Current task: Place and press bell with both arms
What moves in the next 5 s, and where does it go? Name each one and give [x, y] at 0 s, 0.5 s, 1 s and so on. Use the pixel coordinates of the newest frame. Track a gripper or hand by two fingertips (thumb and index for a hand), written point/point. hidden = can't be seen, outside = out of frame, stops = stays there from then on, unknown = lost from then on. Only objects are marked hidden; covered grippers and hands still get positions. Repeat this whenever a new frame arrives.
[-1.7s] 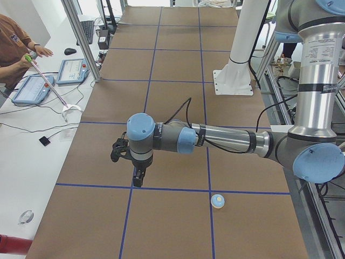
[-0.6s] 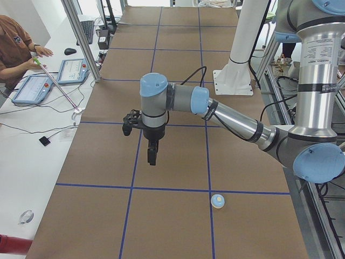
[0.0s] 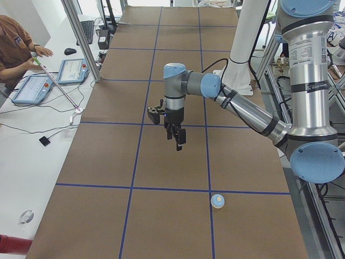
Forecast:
small blue bell: [217, 201] [217, 201] [217, 201] [217, 201] [217, 201] [217, 201] [217, 201] [220, 201] [221, 202] [223, 202] [224, 202]
green-handled reacher stick: [58, 86] [52, 84] [49, 84] [49, 88] [49, 91] [52, 90] [56, 90] stops
hand on the left: [38, 58]/[44, 66] [31, 58]/[36, 66] [28, 59]/[33, 65] [28, 59]/[33, 66] [29, 60]/[34, 66] [31, 60]/[37, 68] [34, 61]/[39, 71] [27, 59]/[30, 66] [27, 53]/[30, 57] [31, 44]/[36, 46] [32, 41]/[38, 41]
hand on the right: [42, 57]/[49, 57] [42, 57]/[49, 57] [42, 57]/[49, 57] [42, 57]/[49, 57] [42, 57]/[49, 57] [42, 57]/[49, 57] [41, 57]/[49, 57] [36, 56]/[41, 58] outside outside outside
robot's left gripper: [179, 150]/[170, 140] [195, 161]/[179, 156] [210, 173]/[192, 173] [218, 182]/[200, 184] [221, 189]/[204, 191] [223, 194]/[205, 196] [225, 197]/[208, 200] [230, 197]/[212, 200] [232, 198]/[215, 201] [233, 200]/[216, 203] [234, 202]/[217, 205]

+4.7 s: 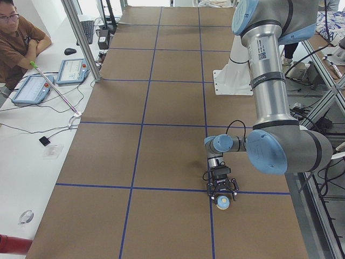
small blue bell: [223, 202] [225, 203] [226, 203] [227, 203] [224, 191] [220, 178] [207, 157] [173, 122] [141, 87] [141, 81] [141, 75]
robot's left gripper: [234, 201]/[217, 204] [235, 202]/[217, 205] [235, 203]/[218, 206] [234, 205]/[221, 207] [239, 202]/[226, 204] [238, 181]/[224, 184] [189, 153]/[178, 154] [148, 119]/[141, 116] [142, 93]/[138, 87] [140, 85]/[139, 78] [138, 79]/[140, 72]

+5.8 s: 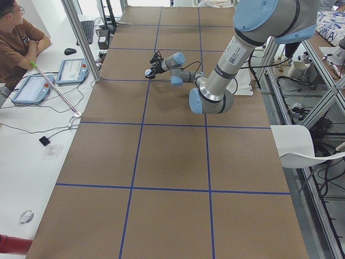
small blue bell: [149, 73] [152, 74] [155, 74] [157, 75] stops
robot's left gripper: [147, 77]/[150, 71] [152, 78]/[155, 72] [153, 78]/[156, 72] [155, 77]/[158, 71] [155, 78]/[158, 71] [154, 73]/[159, 65] [146, 72]/[150, 64] [133, 81]/[138, 73] [122, 97]/[129, 88] [110, 121]/[119, 112] [102, 141]/[115, 131]
robot's right gripper: [173, 8]/[174, 5] [173, 8]/[174, 5] [174, 8]/[174, 5] [174, 8]/[174, 5] [174, 8]/[174, 5] [173, 8]/[173, 5] [168, 6]/[167, 3] [155, 14]/[156, 11] [154, 28]/[156, 24] [158, 44]/[161, 39] [162, 57]/[164, 51]

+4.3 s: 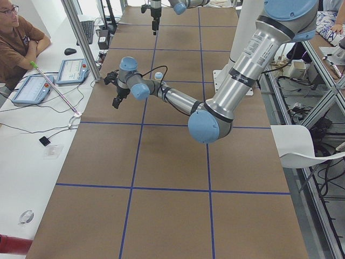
robot's left gripper: [117, 108]/[125, 99] [103, 132]/[115, 123] [105, 148]/[119, 137] [109, 150]/[122, 139] [109, 150]/[122, 139] [110, 150]/[123, 140] [110, 150]/[123, 140] [110, 150]/[123, 140] [110, 150]/[123, 139] [109, 155]/[123, 144] [113, 171]/[127, 157]
robot's right gripper: [156, 37]/[158, 32] [161, 50]/[163, 45] [160, 65]/[162, 58] [159, 71]/[161, 68] [160, 71]/[160, 71] [158, 73]/[158, 73] [158, 74]/[158, 74] [158, 75]/[158, 75] [157, 72]/[157, 72] [158, 60]/[159, 55] [162, 41]/[162, 35]

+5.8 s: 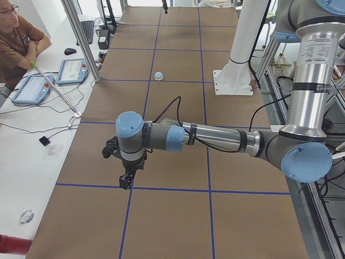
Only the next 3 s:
robot's left gripper: [129, 187]/[141, 170] [134, 191]/[145, 173] [142, 194]/[152, 175] [148, 193]/[156, 174] stops
robot's right gripper: [167, 16]/[165, 11] [169, 9]/[167, 5] [170, 8]/[168, 3] stops

